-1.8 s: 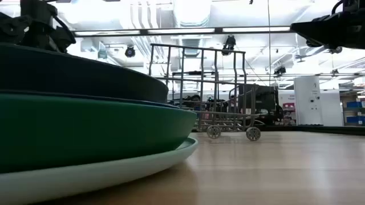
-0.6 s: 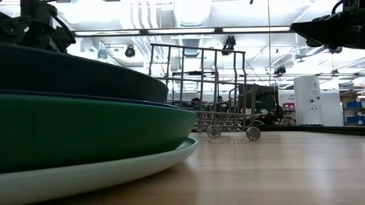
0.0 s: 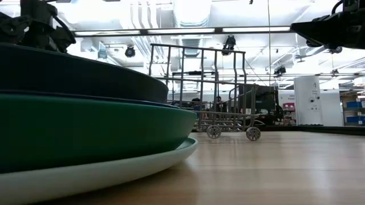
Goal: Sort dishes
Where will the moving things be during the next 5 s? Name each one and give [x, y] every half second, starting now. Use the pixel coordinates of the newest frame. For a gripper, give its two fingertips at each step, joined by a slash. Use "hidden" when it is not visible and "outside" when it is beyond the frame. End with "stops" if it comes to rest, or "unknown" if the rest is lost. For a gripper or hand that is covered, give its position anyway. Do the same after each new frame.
robot's left gripper: [63, 61]/[68, 64] [63, 61]/[68, 64] [63, 61]/[68, 64] [63, 61]/[68, 64] [67, 59]/[73, 61] [97, 43]/[101, 42] [120, 23]/[123, 21] [133, 18]/[134, 14] [139, 0]/outside outside outside
robot's right gripper: [291, 27]/[291, 27] [291, 27]/[291, 27] [291, 27]/[291, 27] [291, 27]/[291, 27] [291, 27]/[291, 27] [291, 27]/[291, 27] [291, 27]/[291, 27] [300, 44]/[300, 44] [299, 37]/[299, 37] [294, 8]/[294, 8] outside

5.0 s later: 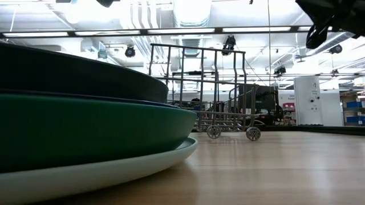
dark gray plate: [74, 79] [74, 79] [74, 79] [74, 79] [75, 78] [77, 76] [79, 75] [81, 75] [83, 76] [97, 60] hidden
navy blue plate: [86, 105] [86, 105] [86, 105] [86, 105] [86, 105] [89, 104] [91, 102] stops
robot's left gripper: outside [120, 23]/[120, 18] [45, 34]/[33, 24] outside outside outside outside outside outside outside outside
robot's right gripper: outside outside outside outside [233, 13]/[233, 14] [180, 54]/[181, 56] [149, 64]/[163, 78] [146, 100]/[161, 109] [142, 106]/[149, 110] [134, 85]/[135, 85] outside

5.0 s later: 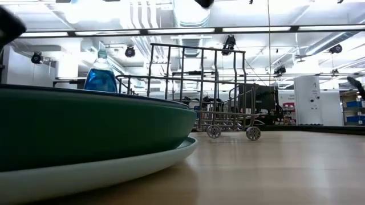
dark gray plate: hidden hidden hidden [185, 1] [185, 5] [185, 11] [176, 23] [161, 48] [160, 69] [163, 72] [163, 74]
robot's left gripper: outside [24, 34]/[7, 25] [55, 6]/[46, 1] [71, 5]/[67, 4] [55, 9]/[46, 3] [57, 18]/[50, 15] [70, 21]/[67, 23] [69, 25]/[66, 27] [64, 33]/[61, 33] [67, 27]/[65, 25] [74, 27]/[73, 25]
robot's right gripper: outside outside outside outside outside outside [196, 0]/[196, 0] [171, 31]/[171, 31] [169, 45]/[169, 45] [170, 45]/[170, 45] [172, 52]/[172, 52]

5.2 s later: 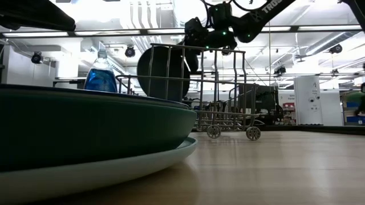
dark gray plate: [163, 75] [160, 74] [160, 77] [161, 80] [162, 83] [163, 85] stops
robot's right gripper: [170, 50]/[170, 50] [168, 52]/[168, 52] [171, 56]/[171, 56] [172, 59]/[172, 59] [172, 61]/[172, 61] [170, 61]/[170, 61] [171, 65]/[171, 65] [172, 67]/[172, 67] [172, 68]/[172, 67] [172, 75]/[173, 71] [176, 76]/[178, 69]

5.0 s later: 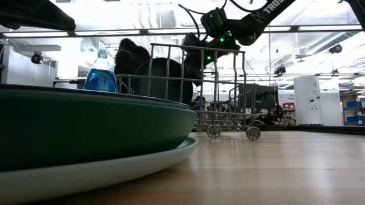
dark gray plate: [163, 87] [163, 87] [165, 86] [171, 87] [176, 87] [179, 88] [181, 92] [182, 94] [182, 98] [180, 111] [180, 111]
robot's right gripper: [176, 76]/[178, 69] [179, 76]/[180, 71] [181, 77]/[182, 71] [184, 72]/[184, 72] [181, 68]/[181, 66] [175, 60]/[176, 57] [177, 63]/[177, 59] [176, 61]/[177, 54] [175, 54]/[177, 45] [189, 56]/[185, 53] [195, 73]/[197, 77]

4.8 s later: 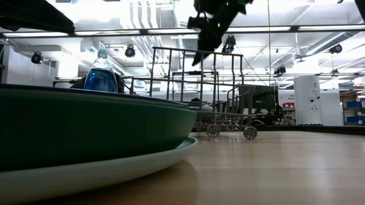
dark gray plate: [180, 111] [180, 111] [180, 110] [180, 109] [183, 111] [189, 111] [190, 112] [190, 112] [186, 109] [189, 112] [193, 113]
robot's left gripper: [73, 30]/[72, 26] [73, 29]/[72, 26] [73, 30]/[72, 27] [73, 30]/[72, 27] [73, 30]/[72, 27] [73, 30]/[72, 27] [73, 30]/[72, 27] [73, 30]/[72, 27] [75, 27]/[74, 24] [100, 31]/[102, 32] [100, 19]/[100, 20]
robot's right gripper: [193, 67]/[193, 66] [191, 82]/[193, 87] [184, 98]/[184, 102] [184, 103]/[184, 109] [186, 99]/[185, 107] [184, 90]/[182, 100] [183, 95]/[181, 104] [186, 103]/[184, 111] [184, 104]/[182, 112] [197, 76]/[195, 84] [211, 75]/[211, 84]

